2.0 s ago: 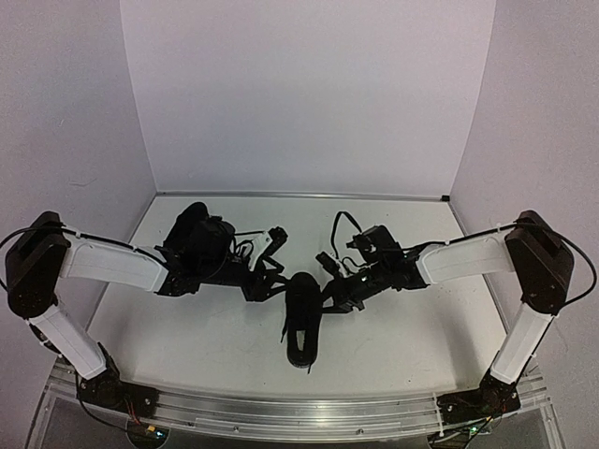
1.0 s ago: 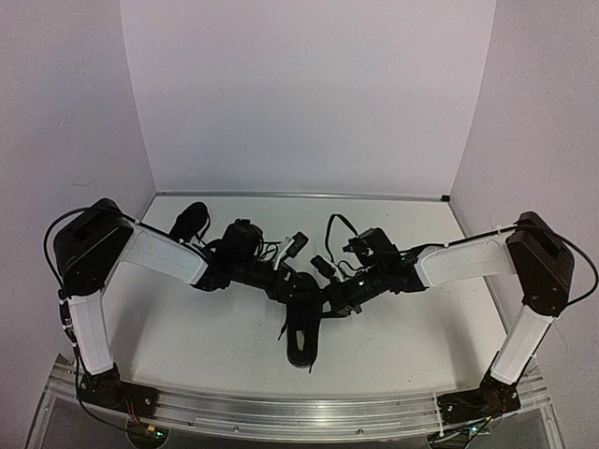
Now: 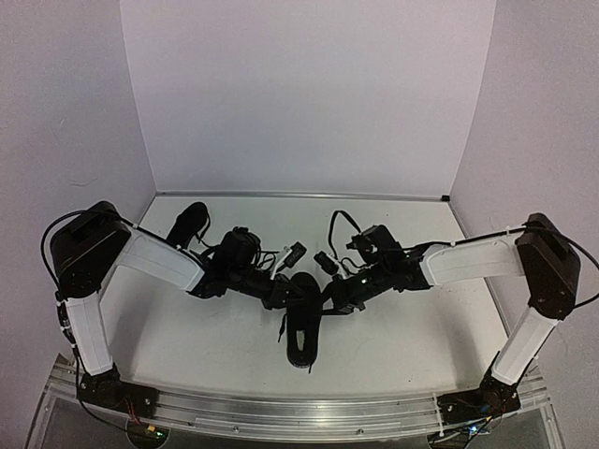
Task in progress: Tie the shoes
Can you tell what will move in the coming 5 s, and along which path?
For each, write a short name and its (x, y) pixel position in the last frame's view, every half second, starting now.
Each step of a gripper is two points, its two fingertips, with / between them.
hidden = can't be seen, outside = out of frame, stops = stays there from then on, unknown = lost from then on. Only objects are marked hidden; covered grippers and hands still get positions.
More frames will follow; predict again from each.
left gripper: (307, 296)/(305, 299) (293, 290)/(292, 299) (289, 289)/(288, 297) (286, 288)/(285, 295) (285, 287)/(284, 294) (284, 289)/(283, 294) (283, 292)/(282, 296) (287, 301)/(285, 306) (291, 311)/(289, 319) (294, 317)/(291, 325) (297, 316)/(295, 323)
right gripper: (317, 304)/(320, 312) (325, 314)/(327, 318) (334, 320)/(335, 323) (341, 323)/(343, 326) (342, 324)/(344, 326) (343, 324)/(345, 326) (344, 324)/(346, 327) (337, 319)/(339, 322) (327, 311)/(329, 315) (319, 305)/(321, 310) (313, 306)/(315, 313)

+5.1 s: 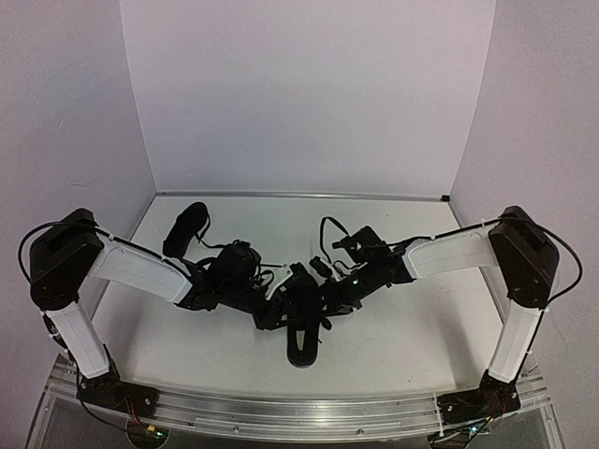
black shoelace: (307, 312) (307, 312) (307, 312) (307, 312) (307, 312) (305, 314) (302, 317) (302, 317) (301, 316) (298, 316) (290, 318)
left gripper: (299, 315)/(296, 322) (297, 311)/(295, 316) (294, 317)/(292, 322) (290, 325)/(289, 331) (288, 323)/(286, 328) (280, 307)/(279, 311) (271, 298)/(271, 302) (271, 297)/(271, 300) (270, 296)/(269, 299) (262, 284)/(260, 288) (257, 278)/(256, 282)
right gripper: (311, 308)/(314, 315) (311, 309)/(314, 316) (311, 309)/(314, 316) (311, 308)/(314, 315) (315, 299)/(319, 308) (320, 313)/(322, 319) (316, 323)/(319, 329) (312, 323)/(316, 330) (310, 317)/(313, 322) (295, 319)/(298, 323) (267, 316)/(269, 320)

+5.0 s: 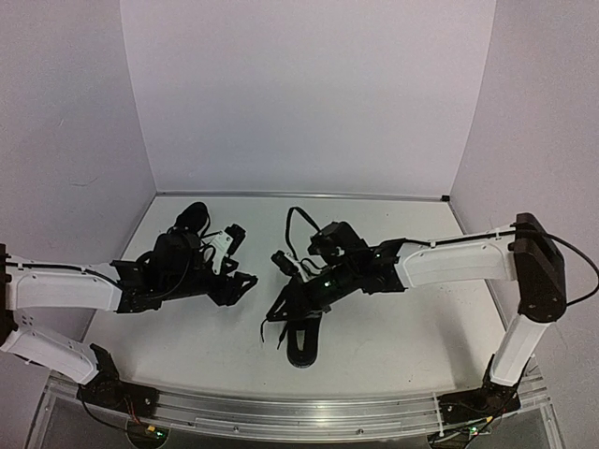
black shoelace: (290, 318) (292, 316) (292, 316) (292, 316) (292, 316) (292, 316) (292, 316) (293, 315) (297, 313) (301, 311) (304, 311)
left gripper: (257, 278)/(256, 282) (269, 286)/(268, 290) (286, 281)/(285, 285) (287, 281)/(286, 285) (289, 279)/(287, 284) (292, 276)/(290, 281) (299, 279)/(296, 284) (310, 292)/(308, 296) (293, 286)/(291, 291) (287, 284)/(285, 289) (282, 287)/(281, 291)
right gripper: (267, 316)/(269, 320) (327, 276)/(328, 280) (322, 299)/(324, 305) (320, 298)/(322, 311) (319, 300)/(322, 316) (318, 306)/(321, 312) (318, 305)/(321, 311) (319, 302)/(321, 309) (325, 311)/(327, 315) (334, 320)/(336, 323) (342, 321)/(344, 323)

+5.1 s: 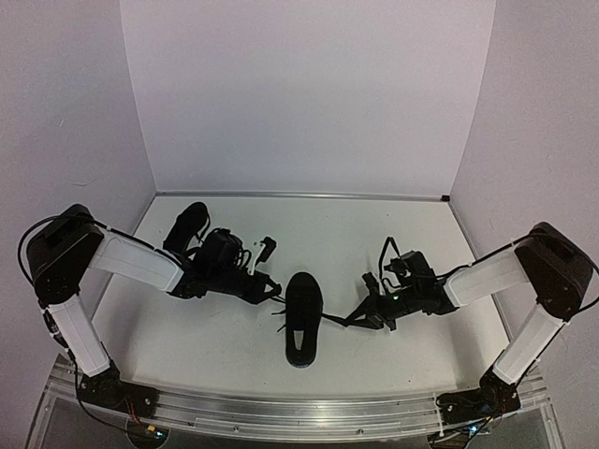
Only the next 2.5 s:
left gripper: (281, 288)/(280, 292) (286, 290)/(285, 295) (290, 282)/(288, 286) (284, 293)/(283, 296) (252, 237)/(252, 241) (226, 264)/(226, 268)
right gripper: (344, 321)/(346, 324) (339, 303)/(341, 307) (339, 306)/(341, 310) (339, 305)/(342, 311) (344, 253)/(344, 257) (357, 285)/(358, 289)

